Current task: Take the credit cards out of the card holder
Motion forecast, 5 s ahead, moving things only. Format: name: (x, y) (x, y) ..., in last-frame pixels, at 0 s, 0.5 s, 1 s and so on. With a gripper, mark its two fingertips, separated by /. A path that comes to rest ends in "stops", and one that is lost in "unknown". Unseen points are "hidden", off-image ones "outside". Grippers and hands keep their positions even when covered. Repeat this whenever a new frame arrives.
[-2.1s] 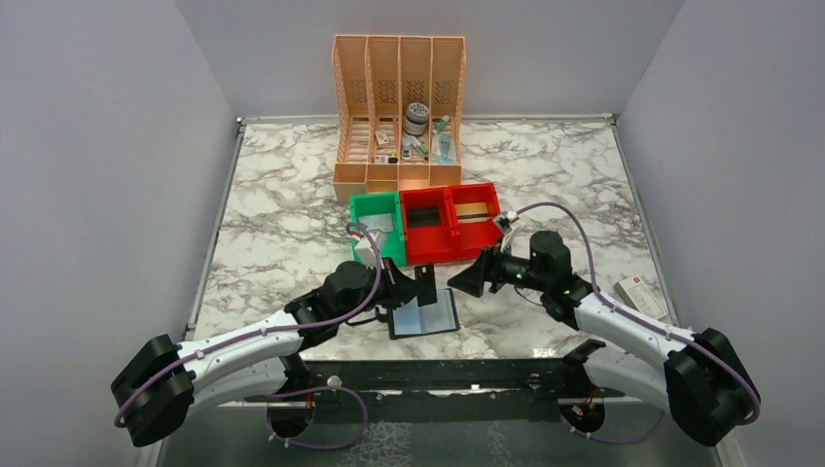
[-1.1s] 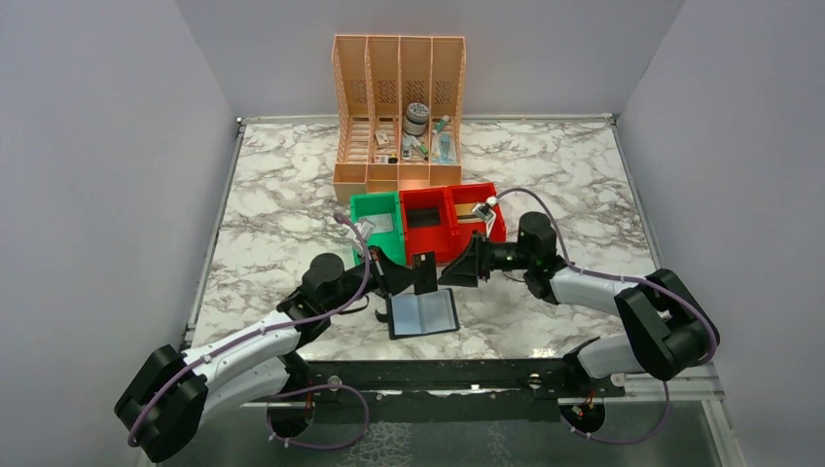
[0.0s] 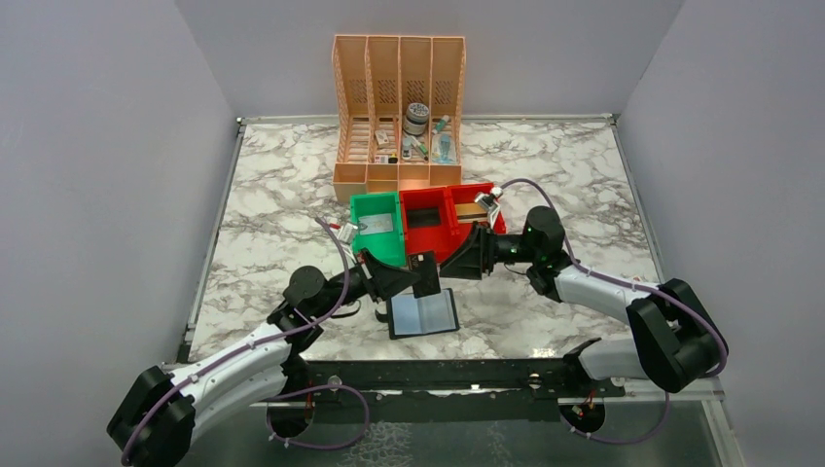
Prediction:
black credit card: (424, 273) (426, 275) (428, 275) (431, 271) (432, 272) (432, 250) (427, 238) (423, 226) (421, 219) (420, 218) hidden
robot's left gripper: (420, 275)/(420, 275) (421, 276)/(421, 276) (423, 276)/(423, 276) (426, 272)/(426, 272) (427, 273)/(428, 274) (408, 275)/(423, 279) (390, 286)/(413, 286) (382, 285)/(408, 286) (372, 287)/(401, 288) stops
robot's right gripper: (441, 273)/(440, 268) (440, 275)/(438, 269) (435, 276)/(433, 273) (436, 275)/(435, 273) (437, 278)/(437, 278) (437, 252)/(437, 252) (446, 221)/(446, 221) (435, 218)/(435, 218) (430, 210)/(430, 210) stops

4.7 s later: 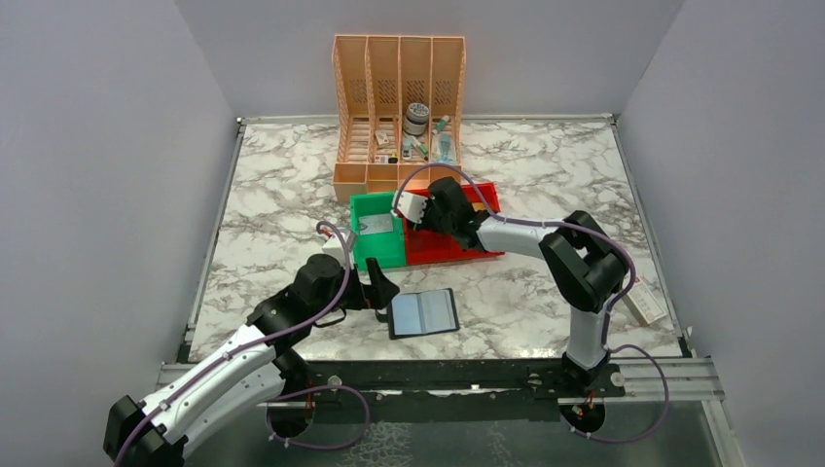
robot's left gripper: (368, 286)/(398, 287) (368, 286)/(397, 287) (368, 286)/(397, 287) (371, 286)/(400, 288) (372, 287)/(401, 289) (370, 287)/(399, 289) (370, 288)/(399, 290) (380, 289)/(408, 290) (390, 299)/(417, 300) (390, 308)/(414, 310) (387, 316)/(405, 317)
robot's right gripper: (429, 212)/(429, 212) (428, 214)/(430, 209) (425, 218)/(427, 211) (420, 220)/(422, 212) (412, 215)/(415, 212) (418, 234)/(422, 232) (418, 224)/(423, 222) (431, 219)/(447, 213) (446, 302)/(455, 299) (438, 306)/(444, 305) (440, 308)/(447, 307)

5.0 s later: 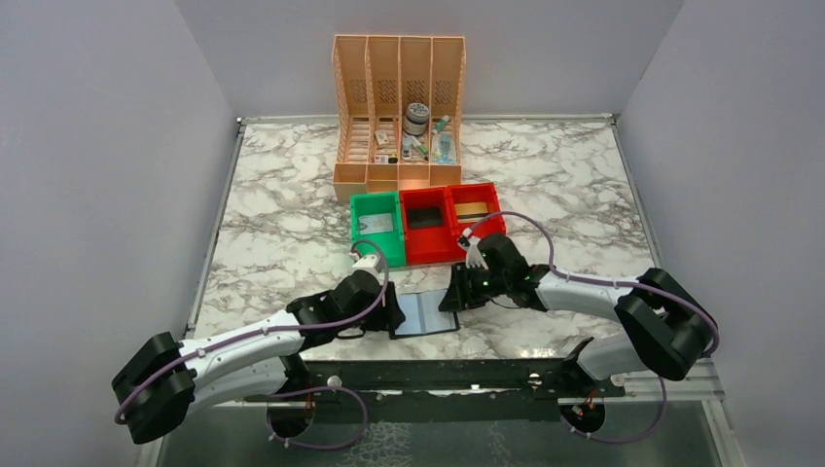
robot's right gripper: (440, 308)/(447, 307) (438, 309)/(443, 308) (432, 309)/(435, 309) (420, 309)/(424, 309) (404, 310)/(409, 309) (405, 310)/(408, 310) (416, 291)/(422, 288) (439, 304)/(447, 302) (438, 308)/(444, 306) stops

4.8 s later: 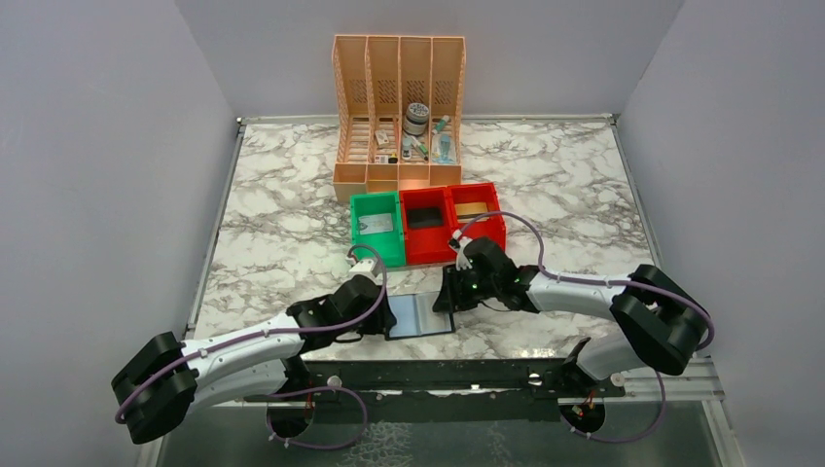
robot's left gripper: (386, 320)/(396, 320) (390, 320)/(396, 320) (391, 320)/(395, 320) (393, 318)/(397, 318) (393, 318)/(398, 318) (393, 318)/(398, 318) (394, 318)/(398, 318) (394, 318)/(397, 318) (383, 318)/(395, 317) (393, 312)/(408, 312) (399, 313)/(414, 314)
robot's right gripper: (434, 308)/(440, 307) (425, 304)/(432, 304) (432, 296)/(439, 295) (438, 302)/(445, 300) (441, 303)/(449, 301) (439, 306)/(444, 304) (435, 307)/(441, 305) (420, 307)/(426, 305) (410, 313)/(415, 311) (424, 303)/(429, 301) (421, 312)/(425, 311)

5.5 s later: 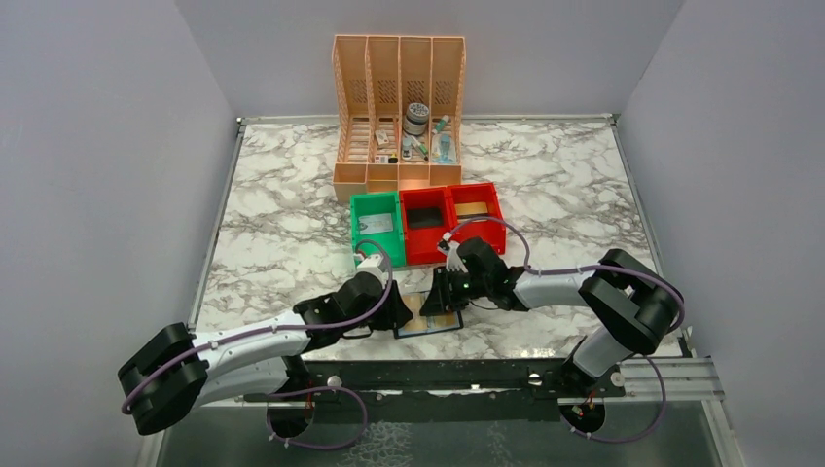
robot's right gripper: (421, 313)/(425, 312) (423, 313)/(427, 313) (425, 315)/(426, 315) (429, 311)/(429, 311) (427, 308)/(428, 308) (425, 308)/(429, 308) (426, 309)/(426, 309) (429, 307)/(429, 307) (437, 304)/(437, 304) (431, 307)/(435, 307) (430, 311)/(434, 311)

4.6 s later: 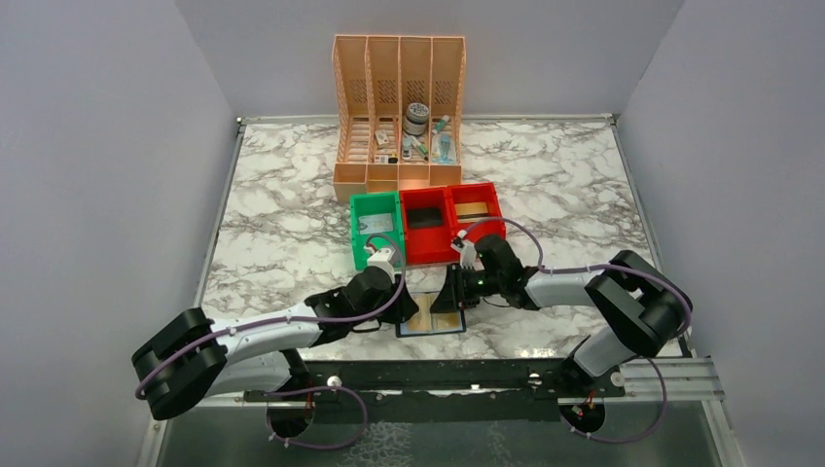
gold credit card: (419, 313) (422, 312) (427, 311) (434, 308) (433, 308) (433, 308) (435, 305) (446, 278) (457, 250) (468, 222) (472, 210)
robot's right gripper: (431, 310)/(435, 310) (430, 311)/(434, 311) (438, 310)/(438, 310) (443, 310)/(443, 310) (442, 309)/(442, 309) (437, 308)/(439, 308) (437, 309)/(437, 309) (453, 277)/(453, 277) (475, 242)/(475, 242) (488, 209)/(488, 209) (481, 205)/(481, 205)

